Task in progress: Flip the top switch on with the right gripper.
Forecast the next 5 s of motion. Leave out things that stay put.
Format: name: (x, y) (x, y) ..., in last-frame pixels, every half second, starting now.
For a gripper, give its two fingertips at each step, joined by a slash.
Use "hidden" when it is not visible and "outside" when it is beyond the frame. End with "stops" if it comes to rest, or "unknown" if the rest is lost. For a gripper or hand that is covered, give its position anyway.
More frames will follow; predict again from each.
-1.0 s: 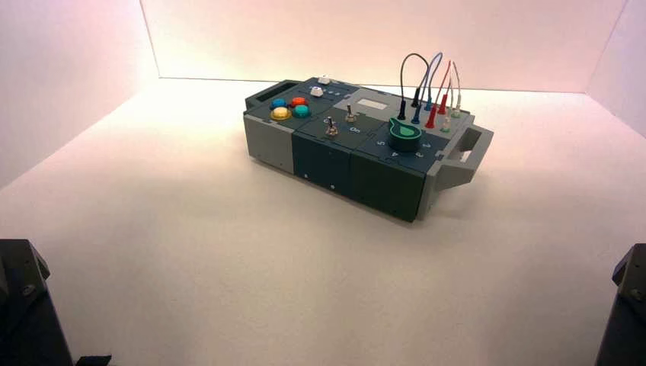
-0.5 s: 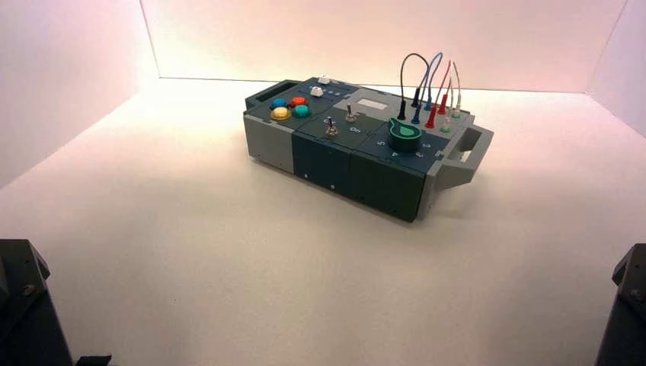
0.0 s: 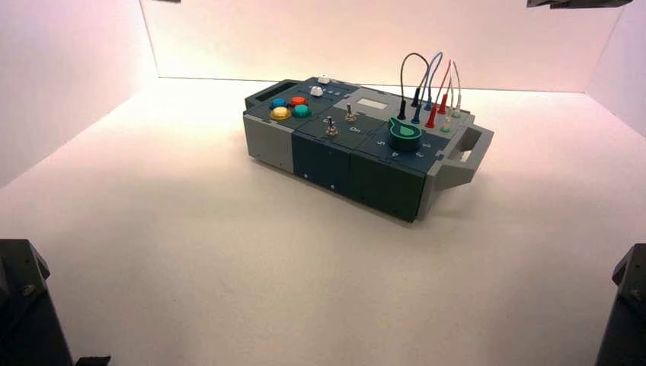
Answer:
robot's left gripper: outside (200, 4)/(200, 4) (236, 15)/(237, 15) (275, 53)/(275, 54) (288, 54)/(289, 54) (302, 60)/(302, 60) (312, 72)/(312, 72) (334, 86)/(334, 86) (336, 90)/(336, 90) (343, 91)/(344, 91) (348, 94)/(348, 94)
robot's right gripper: outside (523, 26)/(571, 38) (523, 69)/(528, 71) (508, 107)/(509, 107) (489, 123)/(490, 123) (474, 134)/(475, 134) (474, 125)/(474, 125) stops

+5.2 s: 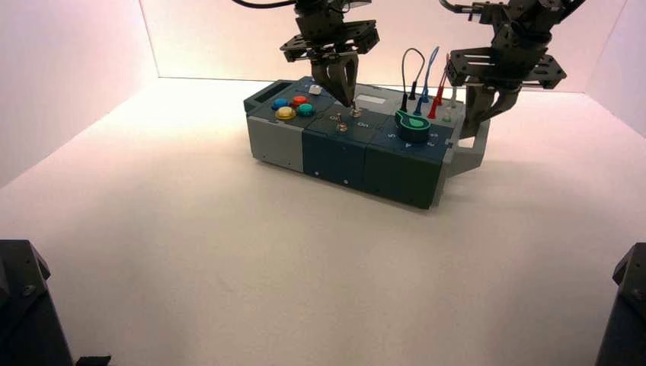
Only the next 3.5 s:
robot's left gripper: (349, 93)/(349, 93) (354, 98)/(354, 98) (370, 97)/(370, 97) (387, 100)/(387, 100) (371, 93)/(372, 93) (353, 86)/(353, 86) (334, 72)/(334, 72) (313, 68)/(313, 68)
robot's right gripper: (472, 123)/(473, 123) (472, 123)/(473, 123) (476, 122)/(476, 122) (476, 121)/(476, 121) (478, 121)/(479, 121) (488, 111)/(489, 111) (495, 102)/(496, 102) (492, 88)/(493, 88)

